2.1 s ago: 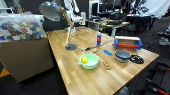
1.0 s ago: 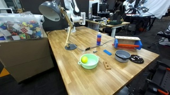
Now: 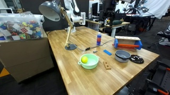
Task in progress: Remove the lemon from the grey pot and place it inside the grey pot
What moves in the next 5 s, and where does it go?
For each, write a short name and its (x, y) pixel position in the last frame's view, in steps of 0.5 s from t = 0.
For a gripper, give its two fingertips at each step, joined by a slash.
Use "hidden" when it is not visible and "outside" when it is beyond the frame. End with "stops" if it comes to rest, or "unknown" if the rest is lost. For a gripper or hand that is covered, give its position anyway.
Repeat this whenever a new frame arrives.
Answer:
gripper: (110, 26)/(103, 27) (109, 27)/(101, 29) (103, 32)/(94, 33) (103, 32)/(94, 32) (102, 36)/(92, 37) (97, 39)/(87, 41) (97, 39)/(87, 40) (97, 45)/(88, 46) (95, 48)/(85, 50) (95, 48)/(85, 50) (94, 51)/(85, 53)

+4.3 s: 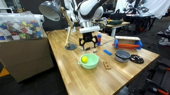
gripper: (94, 48)/(85, 50) (95, 50)/(85, 52) (93, 51)/(83, 53) (93, 52)/(83, 54) (93, 53)/(83, 56) (93, 54)/(83, 56) (93, 55)/(83, 57) (92, 55)/(83, 57) (93, 56)/(83, 58) stops

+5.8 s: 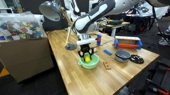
yellow lemon: (87, 60) (87, 58) (88, 49) (96, 46) (101, 46) (101, 47) (105, 48) (110, 49) (114, 50) (120, 53) (124, 53)
gripper: (91, 59)/(85, 61) (90, 58)/(84, 59) (91, 50)/(85, 51) (99, 46)/(93, 47) (104, 47)/(98, 47) (104, 47)/(98, 47) (108, 48)/(102, 48) (114, 52)/(108, 51) (117, 51)/(112, 50) (122, 54)/(117, 53) (126, 54)/(121, 53)

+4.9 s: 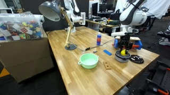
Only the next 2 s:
yellow lemon: (124, 53) (124, 56) (125, 58) stops
gripper: (126, 54)/(121, 53) (126, 54)/(119, 52) (124, 51)/(116, 49) (127, 47)/(117, 45) (131, 48)/(119, 45)

